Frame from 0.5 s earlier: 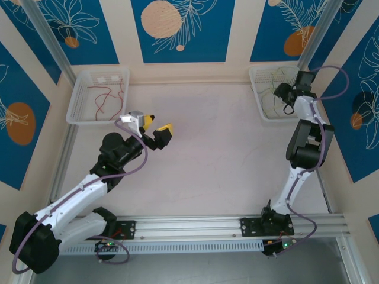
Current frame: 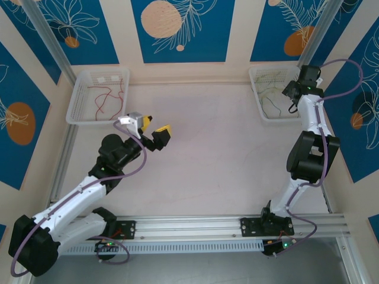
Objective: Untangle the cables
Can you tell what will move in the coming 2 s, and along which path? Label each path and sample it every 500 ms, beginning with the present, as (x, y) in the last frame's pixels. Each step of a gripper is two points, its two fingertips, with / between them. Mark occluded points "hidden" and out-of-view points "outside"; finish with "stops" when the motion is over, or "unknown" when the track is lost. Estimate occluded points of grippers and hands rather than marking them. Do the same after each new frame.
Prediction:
robot's left gripper: (151, 117)/(168, 125) (139, 119)/(160, 122) (113, 135)/(136, 135) (102, 140)/(123, 138) (111, 135)/(132, 136)
robot's right gripper: (291, 91)/(305, 100) (269, 92)/(287, 100) (238, 133)/(260, 131) (244, 135)/(263, 136) (240, 131)/(258, 130)

